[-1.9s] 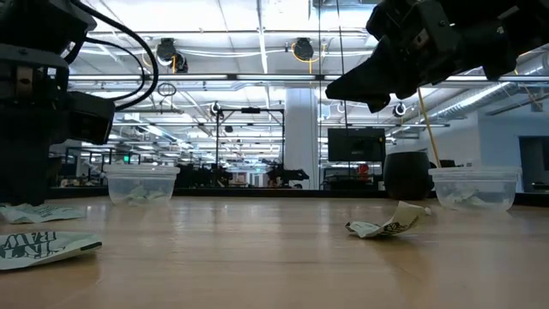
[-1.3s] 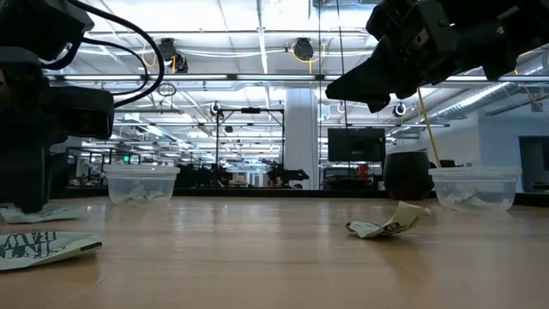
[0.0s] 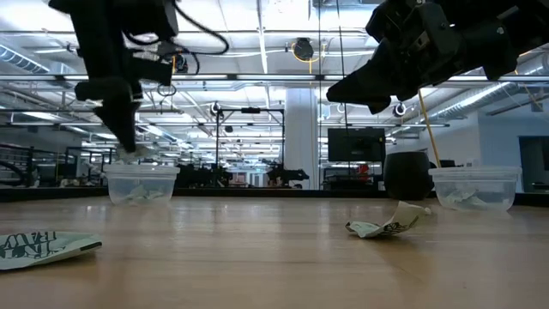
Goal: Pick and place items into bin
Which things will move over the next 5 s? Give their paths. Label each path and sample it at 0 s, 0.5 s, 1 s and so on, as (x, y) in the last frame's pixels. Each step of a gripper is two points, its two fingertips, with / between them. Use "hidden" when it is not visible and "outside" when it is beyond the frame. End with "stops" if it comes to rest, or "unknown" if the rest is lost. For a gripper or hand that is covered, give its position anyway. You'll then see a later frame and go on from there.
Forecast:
pale green sweetener packet: (135, 154) (139, 174) (143, 188) stops
crumpled sweetener packet: (389, 221) (389, 221) (389, 221) (389, 221) (384, 224) (375, 227) (371, 208) (399, 110) (458, 143) (479, 171) (480, 183)
robot's left gripper: (132, 150)/(132, 150) (134, 171)/(134, 171) (147, 167)/(145, 168) (149, 166)/(148, 167) (149, 166)/(147, 167) (149, 166)/(148, 167) (149, 166)/(148, 167) (149, 166)/(148, 166) (157, 163)/(155, 164) stops
robot's right gripper: (326, 90)/(325, 93) (333, 107)/(332, 109) (328, 86)/(326, 89) (308, 141)/(302, 145) (368, 191)/(343, 191) (356, 260)/(336, 250) (344, 243)/(343, 243) (374, 91)/(374, 90) (456, 137)/(456, 137) (478, 165)/(478, 165) (468, 165)/(468, 161)

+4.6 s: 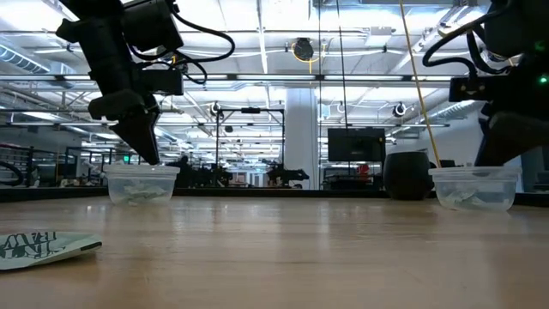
crumpled sweetener packet: (481, 175) (479, 184) (477, 194) stops
robot's left gripper: (158, 162)/(157, 163) (159, 162)/(157, 163) (175, 136)/(174, 134) (2, 69)/outside outside outside outside outside outside outside (117, 126)/(118, 126)
robot's right gripper: (476, 166)/(476, 165) (457, 158)/(456, 153) (368, 56)/(364, 60) (333, 12)/(330, 15) (321, 13)/(320, 11) (308, 17)/(310, 13) outside outside outside outside (303, 8)/(302, 11)

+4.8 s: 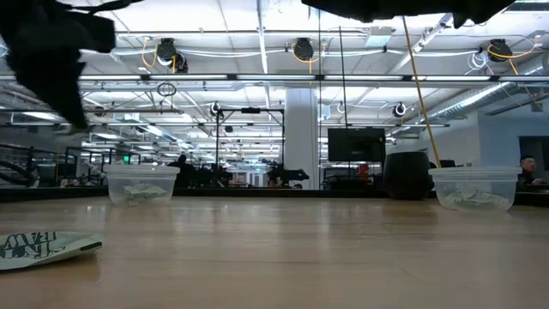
pale green sweetener packet: (73, 130) (142, 142) (140, 184) (141, 186) (141, 188) (141, 189) (142, 190) hidden hidden (142, 190) (142, 190)
pale green sweetener packet: (43, 249) (43, 249) (43, 249) (43, 249) (43, 249) (43, 249) (42, 247) (38, 243) (83, 209) (243, 124) (409, 95)
robot's left gripper: (82, 130)/(82, 129) (147, 138)/(148, 139) (144, 175)/(145, 176) (145, 176)/(145, 177) (145, 175)/(146, 178) (171, 135)/(174, 135) (222, 31)/(225, 26) (224, 14)/(227, 9) stops
robot's right gripper: outside (318, 42)/(315, 44) (332, 36)/(327, 41) (325, 22)/(317, 29) (223, 11)/(211, 29) (139, 44)/(131, 66) (31, 114)/(45, 132) (6, 266)/(32, 257) (36, 261)/(39, 258) (266, 96)/(266, 97) (426, 99)/(426, 99)

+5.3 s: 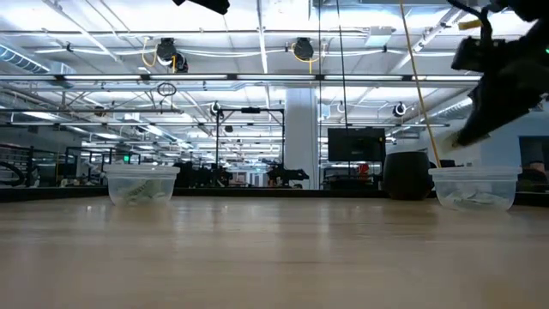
pale green sweetener packet: (460, 141) (474, 173) (474, 197) stops
robot's left gripper: (225, 12)/(227, 8) (225, 12)/(227, 8) (197, 25)/(198, 21) outside (137, 15)/(132, 7) (143, 38)/(138, 29) (124, 27)/(119, 19) (128, 39)/(121, 31) (129, 69)/(122, 62) stops
robot's right gripper: (460, 134)/(460, 134) (463, 142)/(461, 142) (408, 51)/(404, 59) (412, 24)/(408, 34) (415, 30)/(409, 41) (435, 18)/(425, 30) (440, 25)/(431, 36) (441, 30)/(432, 41) (442, 64)/(432, 72) (446, 92)/(436, 98) (446, 92)/(436, 97)

